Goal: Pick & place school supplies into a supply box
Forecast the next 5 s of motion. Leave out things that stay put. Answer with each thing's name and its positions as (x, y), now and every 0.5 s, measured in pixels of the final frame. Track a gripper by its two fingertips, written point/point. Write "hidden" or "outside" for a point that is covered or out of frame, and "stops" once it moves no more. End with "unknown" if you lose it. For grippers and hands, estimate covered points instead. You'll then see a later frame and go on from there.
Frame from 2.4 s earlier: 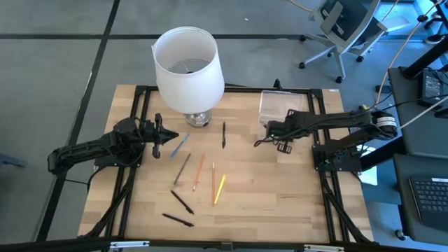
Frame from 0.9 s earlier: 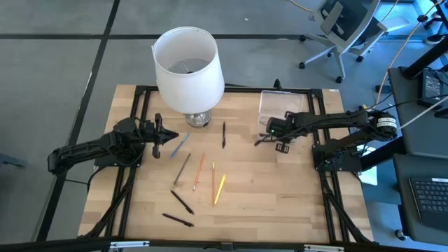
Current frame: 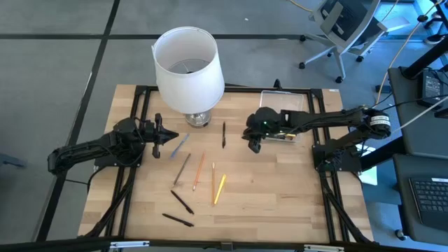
blue pen: (180, 146) (180, 146) (180, 146) (180, 146) (180, 146) (180, 146) hidden (206, 148) (219, 147) (223, 147) (224, 148)
robot's left gripper: (179, 135)/(179, 135) (179, 135)/(179, 135) (177, 133)/(177, 136) (183, 137)/(184, 142) (174, 149)/(177, 153) (171, 154)/(173, 156) (172, 155)/(173, 155) (197, 155)/(198, 156) (217, 150)/(217, 151) stops
robot's right gripper: (242, 137)/(244, 133) (239, 140)/(240, 135) (244, 142)/(245, 138) (244, 142)/(244, 138) (244, 142)/(245, 138) (244, 142)/(245, 137) (244, 142)/(245, 138) (234, 145)/(233, 140) (226, 149)/(225, 144) (222, 153)/(220, 148) (221, 150)/(221, 149)

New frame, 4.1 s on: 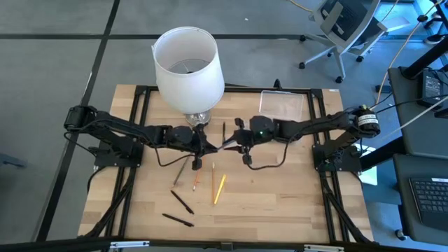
blue pen: (222, 147) (223, 147) (224, 148) (233, 149) hidden hidden hidden hidden hidden hidden hidden
robot's left gripper: (218, 150)/(218, 150) (218, 150)/(218, 151) (218, 150)/(218, 152) (212, 149)/(212, 155) (200, 154)/(200, 158) (192, 158)/(193, 162) (187, 156)/(189, 159) (184, 157)/(187, 160) (193, 167)/(193, 171) (194, 184)/(192, 188) (190, 162)/(192, 166)
robot's right gripper: (224, 149)/(223, 144) (222, 152)/(221, 147) (221, 150)/(221, 149) (229, 149)/(229, 148) (260, 131)/(260, 129) (281, 128)/(282, 126) (281, 129)/(281, 127) (278, 128)/(278, 126) stops

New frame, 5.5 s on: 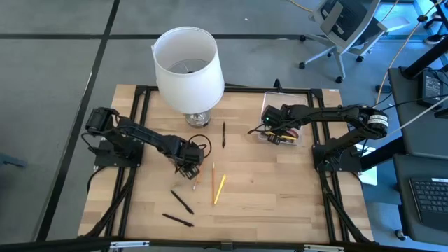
robot's left gripper: (185, 164)/(188, 167) (175, 161)/(175, 165) (175, 162)/(174, 166) (178, 166)/(177, 170) (182, 166)/(182, 166) (184, 165)/(185, 166) (185, 163)/(187, 165) (186, 153)/(188, 156) (183, 166)/(184, 169) (175, 175)/(176, 178) (174, 177)/(174, 178)

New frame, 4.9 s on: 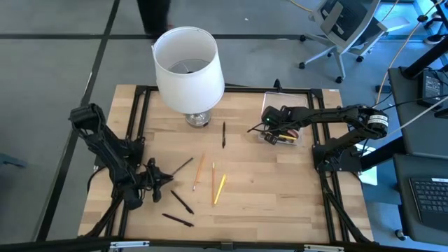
dark gray pencil: (179, 169) (179, 169) (179, 169) (179, 169) (179, 168) (179, 165) (179, 162) (180, 160) (181, 160) (184, 161) (189, 162)
robot's left gripper: (173, 178)/(174, 179) (174, 176)/(174, 177) (173, 174)/(175, 180) (174, 172)/(176, 178) (174, 170)/(175, 174) (176, 166)/(176, 166) (177, 160)/(177, 162) (177, 160)/(177, 160) (178, 161)/(178, 161) (179, 161)/(180, 161) (187, 163)/(187, 164)
robot's right gripper: (271, 129)/(274, 124) (270, 128)/(273, 124) (270, 128)/(273, 124) (267, 127)/(270, 122) (267, 127)/(270, 122) (267, 127)/(270, 122) (267, 127)/(270, 122) (267, 126)/(269, 122) (263, 123)/(266, 119) (242, 134)/(242, 129) (233, 142)/(233, 136)

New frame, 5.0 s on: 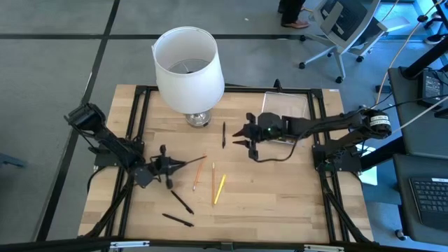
dark gray pencil: (189, 162) (193, 163) (198, 162) (202, 161) (206, 161) (214, 160) (234, 150) hidden hidden hidden hidden
robot's left gripper: (187, 163)/(187, 164) (193, 164)/(193, 164) (198, 162)/(198, 163) (203, 160)/(203, 160) (203, 160)/(203, 161) (204, 154)/(204, 158) (203, 151)/(204, 155) (203, 150)/(204, 154) stops
robot's right gripper: (233, 142)/(233, 136) (227, 150)/(226, 144) (219, 162)/(217, 155) (213, 165)/(211, 158) (212, 162)/(211, 160) (212, 162)/(211, 160) (222, 149)/(222, 148) (259, 126)/(259, 124) (282, 125)/(283, 124) (281, 126)/(282, 125) (278, 129)/(279, 128)

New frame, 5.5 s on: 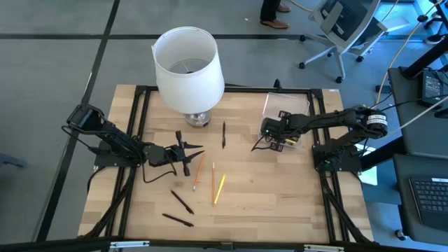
robot's left gripper: (204, 147)/(205, 150) (207, 154)/(208, 158) (206, 172)/(206, 175) (197, 177)/(197, 180) (198, 179)/(198, 181) (199, 172)/(199, 178) (197, 176)/(197, 184) (191, 191)/(188, 199) (185, 199)/(182, 205) (185, 199)/(184, 201) (186, 200)/(185, 201)
robot's right gripper: (276, 132)/(276, 131) (275, 132)/(277, 127) (270, 131)/(273, 124) (265, 129)/(268, 123) stops

